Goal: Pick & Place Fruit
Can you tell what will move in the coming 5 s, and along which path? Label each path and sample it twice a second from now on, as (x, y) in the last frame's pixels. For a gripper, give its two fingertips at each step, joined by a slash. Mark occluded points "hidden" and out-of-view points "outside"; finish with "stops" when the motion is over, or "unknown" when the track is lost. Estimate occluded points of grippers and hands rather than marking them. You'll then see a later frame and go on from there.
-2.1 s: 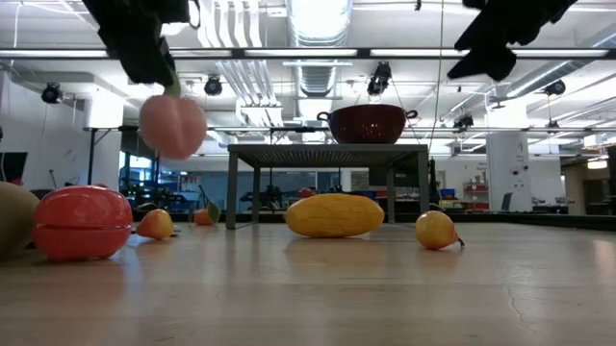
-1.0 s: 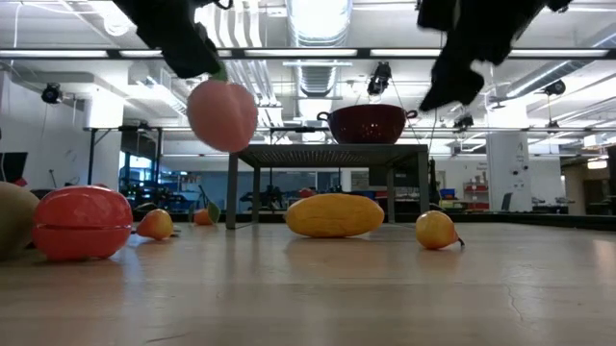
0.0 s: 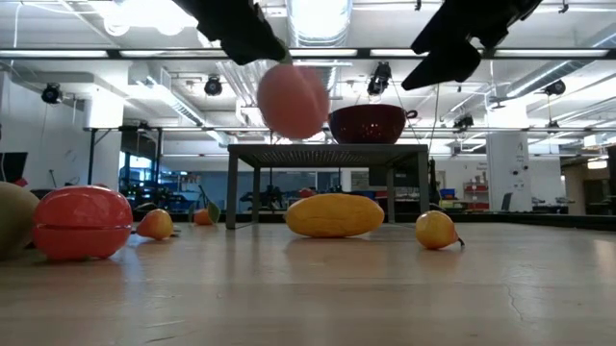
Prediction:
pink peach with leaf: (294, 101) (336, 92) (353, 86) (358, 78) (358, 76) (358, 76) (357, 76) (357, 76) (357, 76) (359, 78) (361, 81)
robot's left gripper: (282, 56)/(282, 56) (321, 44)/(321, 44) (333, 39)/(333, 39) (342, 33)/(342, 33) (342, 34)/(342, 34) (342, 34)/(342, 34) (341, 33)/(341, 33) (342, 34)/(341, 33) (344, 45)/(340, 28) (310, 51)/(305, 35) (232, 77)/(247, 81)
robot's right gripper: (413, 54)/(404, 89) (399, 72)/(393, 100) (374, 54)/(370, 88) (353, 68)/(352, 100) (346, 68)/(344, 98) (344, 65)/(343, 96) (344, 68)/(343, 94) (344, 68)/(343, 94) (344, 68)/(343, 94) (345, 69)/(344, 96) (348, 74)/(347, 100)

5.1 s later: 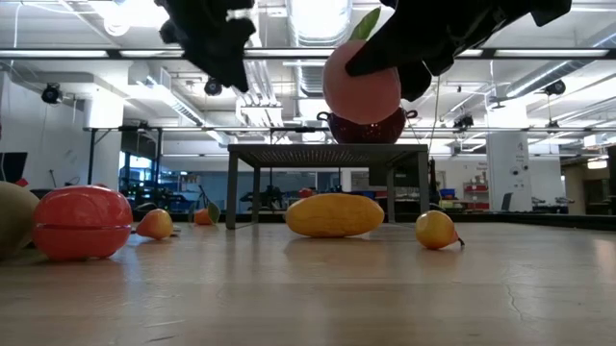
pink peach with leaf: (362, 82) (372, 65) (382, 48) (384, 38) (378, 72) (379, 92) (380, 101) (381, 110) (384, 111) stops
robot's left gripper: (228, 83)/(244, 88) (264, 131)/(278, 129) (306, 77)/(305, 57) (306, 78)/(304, 59) stops
robot's right gripper: (348, 74)/(347, 100) (349, 41)/(353, 72) (364, 35)/(376, 61) (367, 35)/(384, 52) (361, 72)/(381, 80) (362, 95)/(383, 100) (363, 107)/(384, 111) (363, 115)/(385, 118) (368, 118)/(390, 119) stops

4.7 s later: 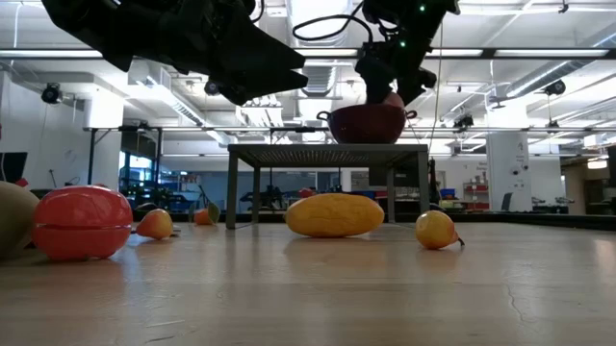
robot's right gripper: (368, 116)/(390, 116) (368, 117)/(391, 116) (369, 117)/(390, 114) (363, 113)/(384, 111) (364, 114)/(387, 112) (359, 103)/(382, 103) (343, 67)/(366, 72) (342, 12)/(354, 26) outside outside/(362, 2) outside

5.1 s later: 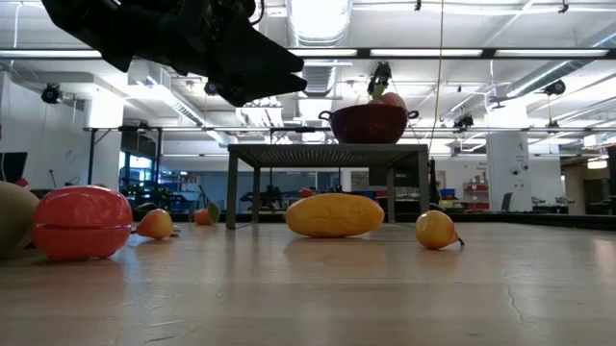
small yellow-red pear: (437, 231) (437, 231) (437, 231) (437, 231) (437, 231) (437, 231) (437, 231) (437, 231) (437, 231) (435, 230) (430, 216)
robot's right gripper: outside (451, 67)/(443, 76) (447, 140)/(437, 148) (438, 170)/(429, 177) (437, 206)/(427, 208) (434, 229)/(425, 225) (432, 230)/(425, 226) (432, 232)/(425, 229) (431, 237)/(424, 234) stops

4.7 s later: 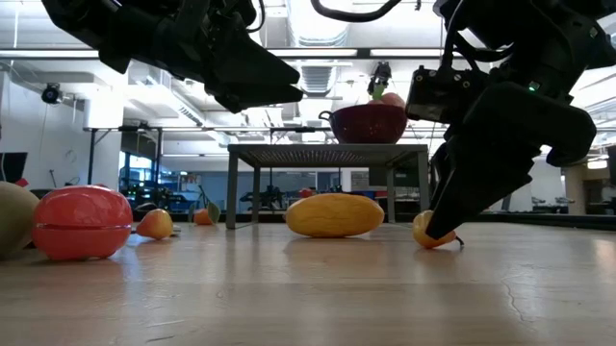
small yellow-red pear: (434, 230) (428, 206) (422, 182) (394, 127) (352, 50) (356, 60) (356, 69) (354, 82) (358, 99) hidden hidden
robot's right gripper: (429, 236)/(425, 234) (429, 236)/(425, 234) (421, 211)/(416, 211) (390, 113)/(386, 119) (348, 51)/(349, 56) (345, 56)/(349, 59) (350, 74)/(356, 76) (343, 86)/(349, 88) (348, 104)/(354, 105) (352, 113)/(358, 114) (351, 113)/(360, 114)

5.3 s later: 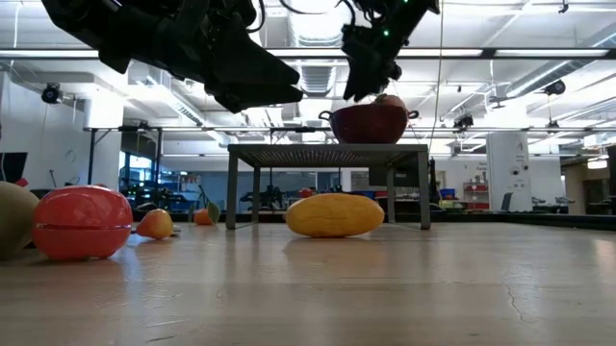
robot's right gripper: (345, 100)/(355, 102) (332, 52)/(339, 57) (344, 10)/(346, 16) outside/(376, 2) (402, 33)/(400, 35) (384, 120)/(380, 123) (360, 162)/(359, 162) (351, 175)/(351, 174) (354, 188)/(355, 184) (351, 240)/(353, 228) (343, 235)/(344, 226)

